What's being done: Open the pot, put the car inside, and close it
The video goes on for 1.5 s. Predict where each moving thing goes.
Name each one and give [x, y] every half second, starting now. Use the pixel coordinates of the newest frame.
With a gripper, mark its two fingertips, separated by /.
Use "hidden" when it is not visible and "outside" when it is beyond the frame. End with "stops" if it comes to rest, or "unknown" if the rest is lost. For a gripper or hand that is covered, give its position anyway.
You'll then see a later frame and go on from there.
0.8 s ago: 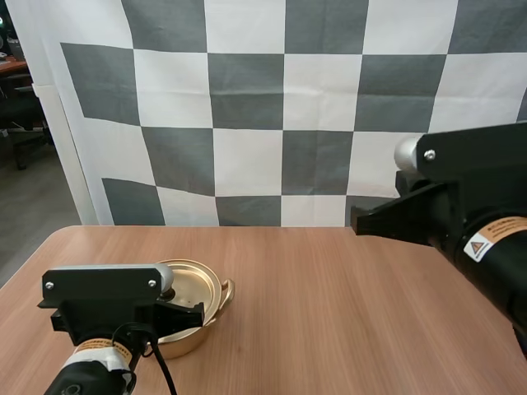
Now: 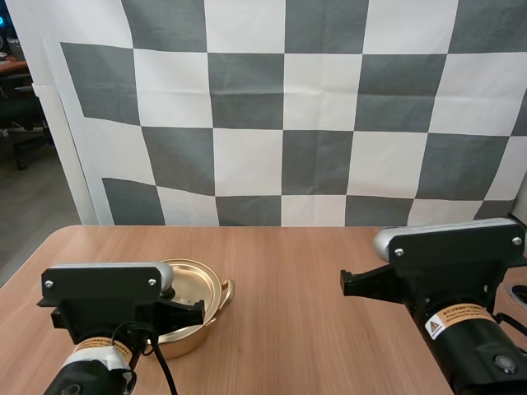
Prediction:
robot's right gripper: [395, 237]/[395, 237] [388, 246]/[389, 246] [380, 279]/[380, 279] [379, 282]/[379, 282]

